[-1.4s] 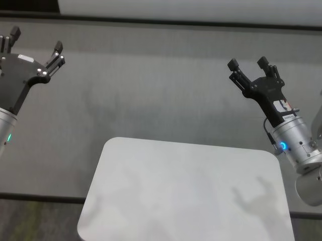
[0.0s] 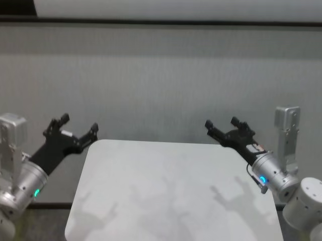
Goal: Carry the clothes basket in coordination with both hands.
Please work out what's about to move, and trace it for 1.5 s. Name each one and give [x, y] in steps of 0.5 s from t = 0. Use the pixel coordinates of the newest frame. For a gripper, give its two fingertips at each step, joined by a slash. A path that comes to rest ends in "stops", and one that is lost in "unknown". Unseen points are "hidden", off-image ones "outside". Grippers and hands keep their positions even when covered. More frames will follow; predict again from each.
robot's left gripper: [70, 100]/[98, 110] [77, 121]/[103, 131] [82, 129]/[107, 138] [81, 127]/[107, 136]
robot's right gripper: [206, 122]/[229, 119] [201, 137]/[224, 134] [200, 141]/[222, 138] [201, 140]/[222, 138]

